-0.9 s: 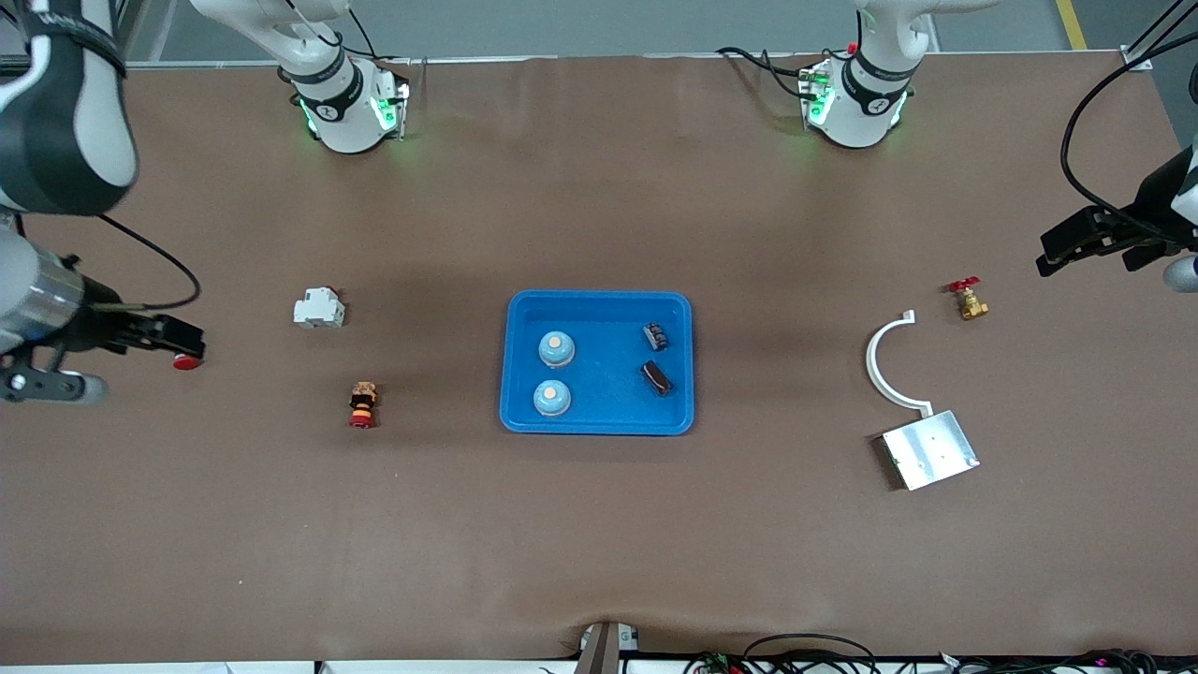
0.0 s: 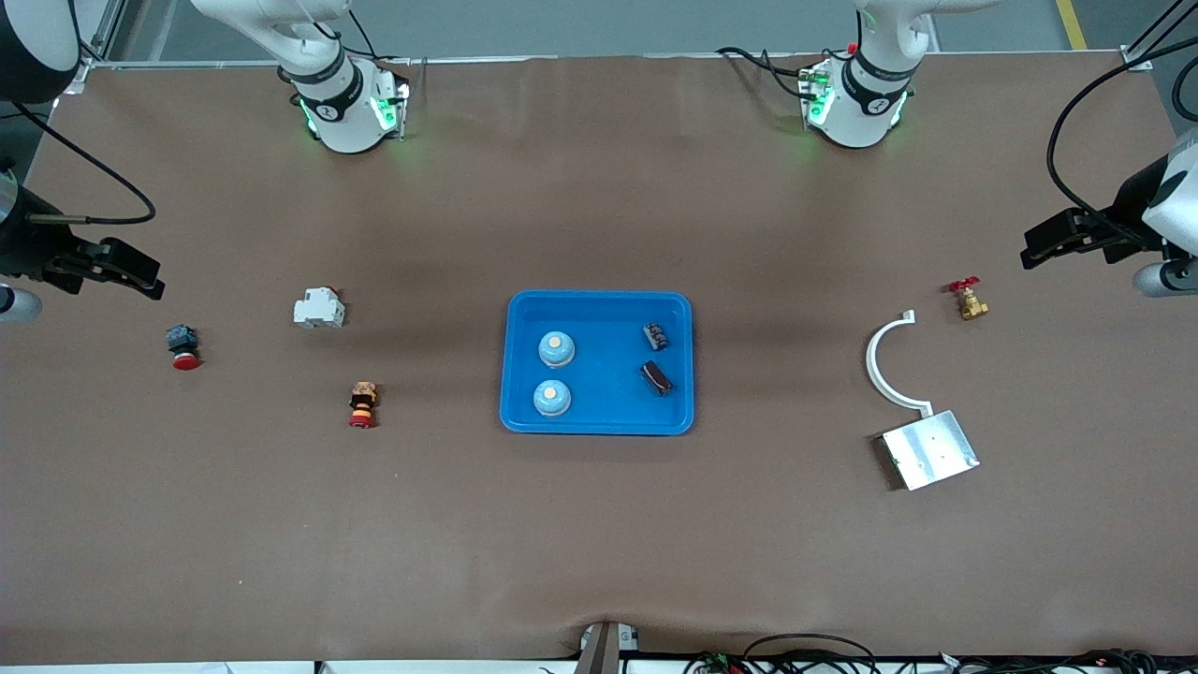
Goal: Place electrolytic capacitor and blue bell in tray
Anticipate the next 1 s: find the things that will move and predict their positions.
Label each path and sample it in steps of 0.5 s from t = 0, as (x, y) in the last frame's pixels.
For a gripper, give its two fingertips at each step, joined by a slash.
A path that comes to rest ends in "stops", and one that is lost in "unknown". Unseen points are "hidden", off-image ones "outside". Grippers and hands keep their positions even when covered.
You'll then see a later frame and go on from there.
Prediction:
robot's right gripper: (84, 288)/(159, 293) (68, 258)/(143, 263) (65, 250)/(140, 254)

